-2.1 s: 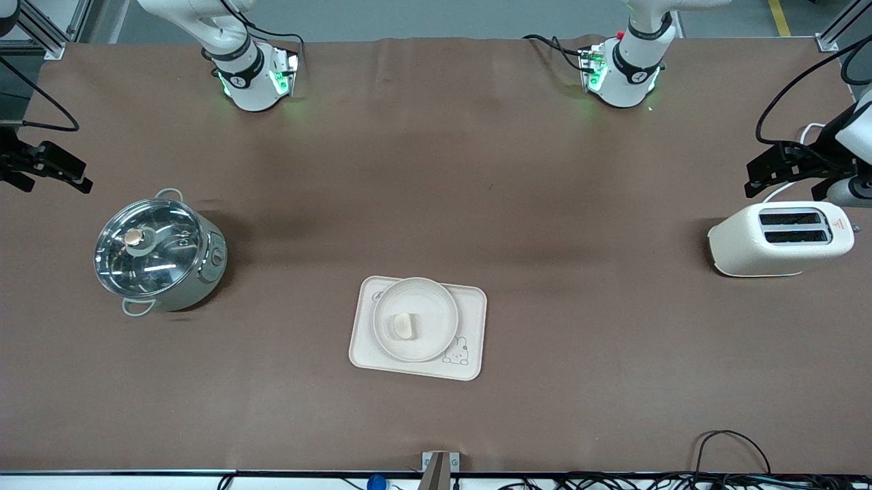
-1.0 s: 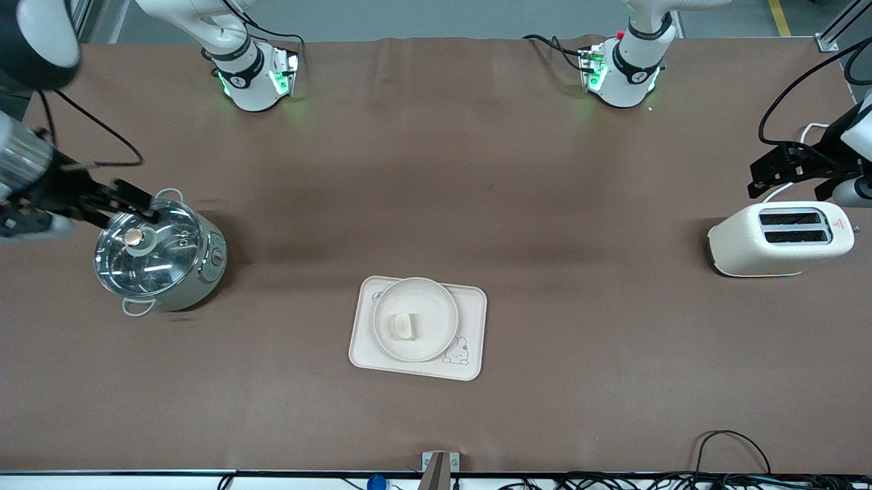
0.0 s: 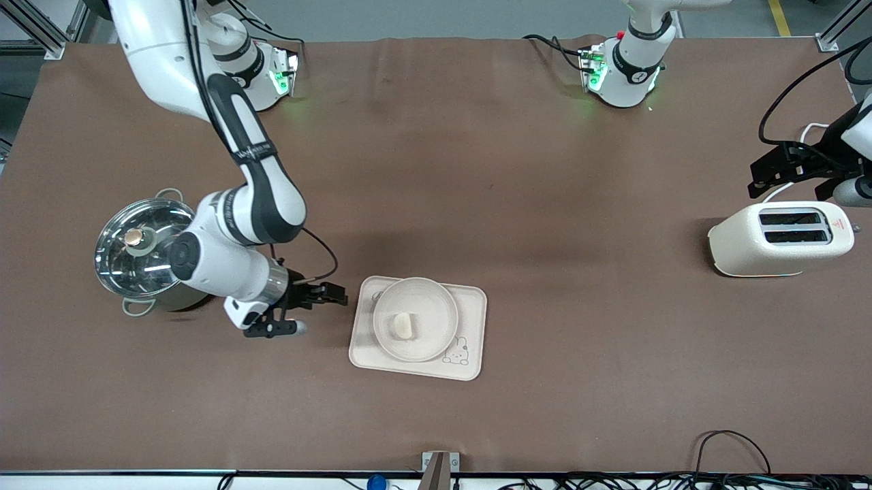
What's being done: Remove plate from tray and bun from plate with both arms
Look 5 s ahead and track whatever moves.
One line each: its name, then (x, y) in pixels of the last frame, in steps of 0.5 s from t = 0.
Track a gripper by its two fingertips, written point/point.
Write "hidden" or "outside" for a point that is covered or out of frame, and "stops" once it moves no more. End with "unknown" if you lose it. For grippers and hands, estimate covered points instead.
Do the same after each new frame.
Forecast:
round cream plate: (416, 320) (416, 320) (416, 320) (416, 320) (416, 314) (417, 303) (411, 268) (415, 239) (426, 233) stops
small white bun: (402, 327) (402, 327) (402, 327) (402, 327) (402, 321) (403, 311) (398, 276) (403, 248) (415, 241) stops
robot's left gripper: (753, 193)/(815, 195) (753, 193)/(815, 195) (753, 193)/(815, 195) (753, 193)/(815, 195) (753, 193)/(815, 195) (753, 193)/(815, 195) (753, 193)/(815, 195) (752, 194)/(813, 196) (752, 194)/(814, 196) (742, 193)/(801, 193) (678, 190)/(732, 185)
robot's right gripper: (311, 306)/(344, 302) (342, 307)/(373, 305) (362, 312)/(389, 310) (371, 317)/(382, 317) (377, 319)/(378, 319) (381, 314)/(383, 314) (369, 268)/(371, 268) (386, 240)/(387, 239) stops

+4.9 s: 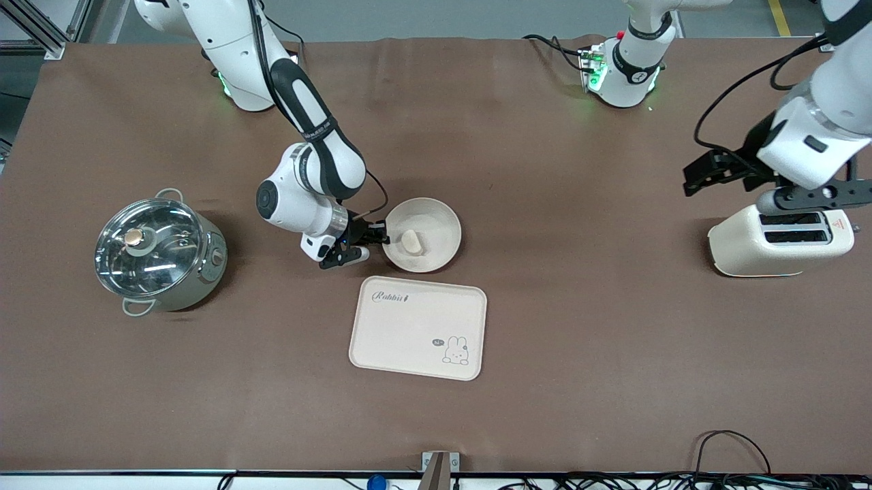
small white bun: (411, 242) (413, 245) (413, 245) (413, 245) (413, 245) hidden hidden hidden (602, 294) stops
robot's left gripper: (689, 191)/(743, 186) (623, 195)/(676, 188) (591, 203)/(642, 195) (486, 231)/(531, 222) (410, 244)/(447, 232) (397, 243)/(430, 233) (405, 246)/(424, 240) (441, 261)/(447, 259) (582, 288)/(587, 288) (612, 291)/(618, 291) (601, 290)/(632, 291)
robot's right gripper: (386, 241)/(387, 241) (381, 244)/(397, 239) (367, 246)/(394, 238) (345, 231)/(365, 240) (197, 194)/(229, 202) (48, 174)/(100, 174) (37, 170)/(93, 169) (39, 173)/(95, 172) stops

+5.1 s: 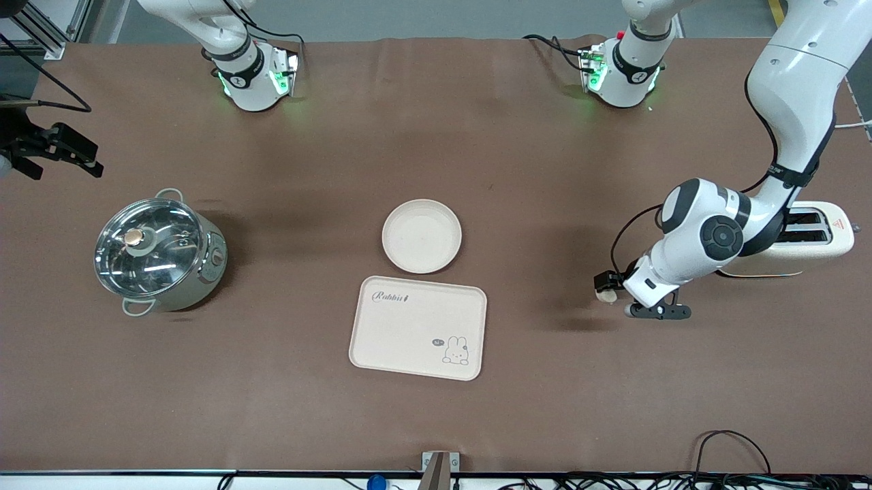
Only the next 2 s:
small white bun: (606, 294) (619, 290) (629, 287) stops
robot's left gripper: (600, 290)/(635, 291) (601, 290)/(637, 292) (625, 294)/(667, 296) (660, 275)/(711, 275) (744, 216)/(807, 217)

